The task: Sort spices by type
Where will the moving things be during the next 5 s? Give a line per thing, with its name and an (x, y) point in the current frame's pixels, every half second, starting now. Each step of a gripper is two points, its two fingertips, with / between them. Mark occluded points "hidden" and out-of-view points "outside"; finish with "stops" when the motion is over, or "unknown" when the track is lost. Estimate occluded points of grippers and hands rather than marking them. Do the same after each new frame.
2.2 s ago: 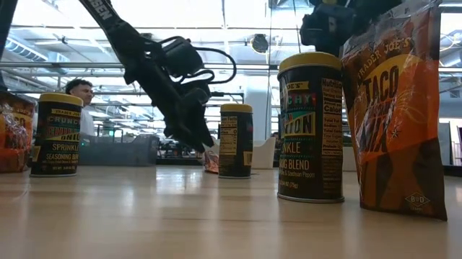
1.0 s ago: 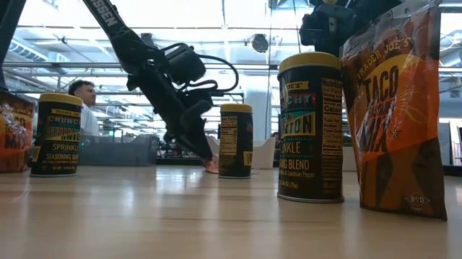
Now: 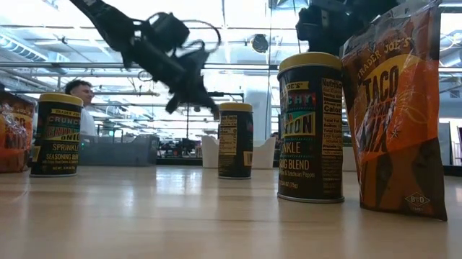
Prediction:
orange taco seasoning packet: (230, 119) (230, 58) (230, 21) (227, 20) (226, 19) (225, 20) (224, 21) (225, 20) (226, 21) (225, 27) (261, 150)
robot's left gripper: (217, 107)/(217, 107) (215, 51)/(215, 51) (216, 28)/(216, 28) (216, 21)/(216, 21) (216, 20)/(216, 20) (216, 18)/(216, 18) (216, 17)/(216, 17) (217, 17)/(217, 16) (219, 20)/(222, 7) (217, 31)/(220, 19) (191, 44)/(194, 34)
robot's right gripper: (295, 79)/(295, 79) (261, 34)/(261, 37) (248, 9)/(254, 24) outside/(240, 18) outside/(244, 18) (238, 4)/(245, 19) (241, 10)/(242, 12) (241, 7)/(241, 7) (240, 8)/(240, 8) (236, 9)/(236, 9) (237, 9)/(237, 9)

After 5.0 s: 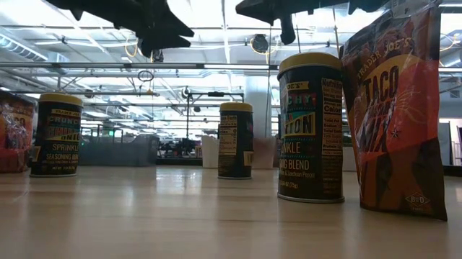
orange taco seasoning packet: (261, 150) (309, 168) (309, 168) (309, 168) (309, 168) (311, 168) (315, 167) (315, 167) (315, 167) (315, 167) (315, 161)
robot's right gripper: (237, 9)/(237, 9) (270, 57)/(270, 57) (300, 110)/(305, 115) (282, 151)/(293, 157) (284, 156)/(293, 155) (296, 173)/(304, 171) (304, 176)/(308, 174) (290, 157)/(290, 157) (307, 122)/(308, 122) (298, 138)/(298, 140) (311, 182)/(310, 176)

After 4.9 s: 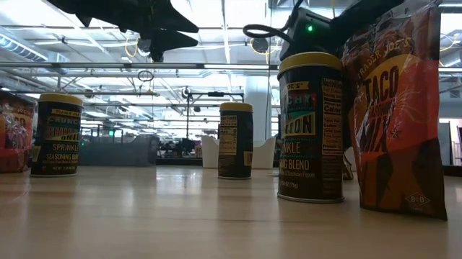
orange taco seasoning packet: (315, 167) (313, 137) (310, 107) (286, 71) (274, 58) (274, 67) (270, 71) (265, 68) (258, 69) (245, 78) (237, 75)
robot's left gripper: (198, 44)/(199, 31) (198, 44)/(198, 32) (198, 43)/(199, 30) (207, 51)/(212, 33) (234, 65)/(240, 48) (242, 60)/(247, 43) (242, 70)/(248, 53) (242, 71)/(248, 54) (245, 61)/(246, 60) (243, 64)/(243, 64) (225, 61)/(225, 61)
robot's right gripper: (311, 179)/(310, 173) (314, 183)/(313, 180) (308, 152)/(308, 152) (271, 69)/(271, 69) (265, 59)/(265, 59) (270, 65)/(270, 65) (263, 73)/(263, 73) (255, 67)/(255, 67) (254, 67)/(254, 66) (257, 56)/(260, 54) (301, 37)/(305, 36)

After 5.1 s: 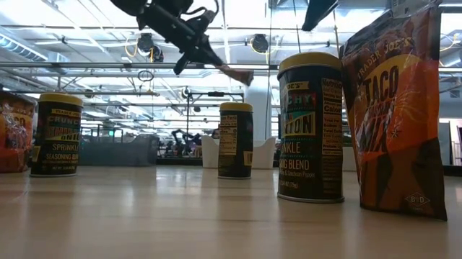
orange taco seasoning packet: (235, 74) (225, 88) (229, 106) (227, 118) (223, 128) (221, 136) (221, 140) stops
robot's left gripper: (223, 64)/(223, 64) (223, 74)/(223, 74) (230, 94)/(230, 94) (228, 112)/(228, 112) (222, 118)/(222, 118) (221, 128)/(221, 128) (221, 131)/(222, 131) (221, 130)/(222, 131) (224, 116)/(226, 118) (228, 106)/(229, 107) (189, 45)/(189, 37)
robot's right gripper: (303, 31)/(308, 31) (316, 12)/(321, 15) (328, 28)/(334, 33) (323, 28)/(329, 36) (322, 27)/(329, 36) (322, 27)/(329, 36) (322, 27)/(329, 36) (322, 27)/(329, 36) (322, 27)/(329, 36) (322, 27)/(329, 36) (309, 4)/(312, 18)

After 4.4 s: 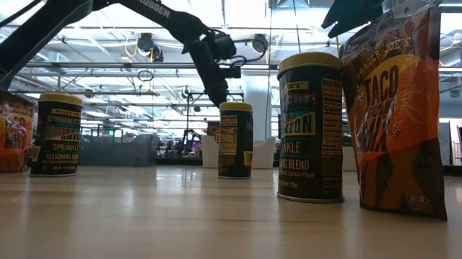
orange taco seasoning packet: (10, 132) (10, 132) (10, 132) (10, 132) (10, 132) (10, 132) (11, 132) (13, 131) (14, 127) (94, 85) (180, 81)
robot's left gripper: (227, 113)/(228, 115) (206, 56)/(206, 50) (118, 39)/(123, 30) (46, 78)/(55, 77) (22, 85)/(30, 86) (9, 99)/(16, 102) (11, 114)/(18, 117) (12, 115)/(16, 116) (21, 108)/(21, 108) (94, 73)/(94, 73) (185, 66)/(185, 66)
robot's right gripper: (322, 27)/(329, 36) (313, 12)/(317, 24) outside/(295, 15) (260, 7)/(263, 25) (259, 9)/(263, 27) (260, 9)/(263, 27) (260, 9)/(263, 27) (260, 11)/(264, 28) (261, 11)/(264, 28) (260, 14)/(264, 31) (260, 19)/(265, 35)

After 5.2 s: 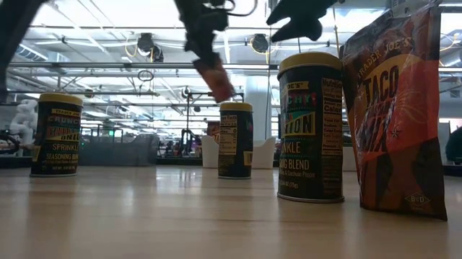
orange taco seasoning packet: (215, 79) (228, 101) (241, 122) (230, 121) (224, 125) (222, 132) (222, 137) stops
robot's left gripper: (212, 69)/(212, 69) (241, 98)/(241, 98) (240, 112)/(240, 112) (230, 107)/(230, 107) (224, 114)/(224, 114) (218, 125)/(218, 125) (219, 127)/(220, 127) (219, 127)/(220, 126) (218, 112)/(220, 112) (206, 59)/(207, 55) outside
robot's right gripper: (265, 24)/(270, 40) (284, 20)/(290, 34) (286, 27)/(293, 40) (285, 26)/(293, 39) (285, 26)/(293, 39) (285, 26)/(293, 39) (285, 26)/(293, 39) (285, 26)/(293, 39) (287, 28)/(294, 40) (286, 25)/(293, 39) (268, 3)/(273, 21)

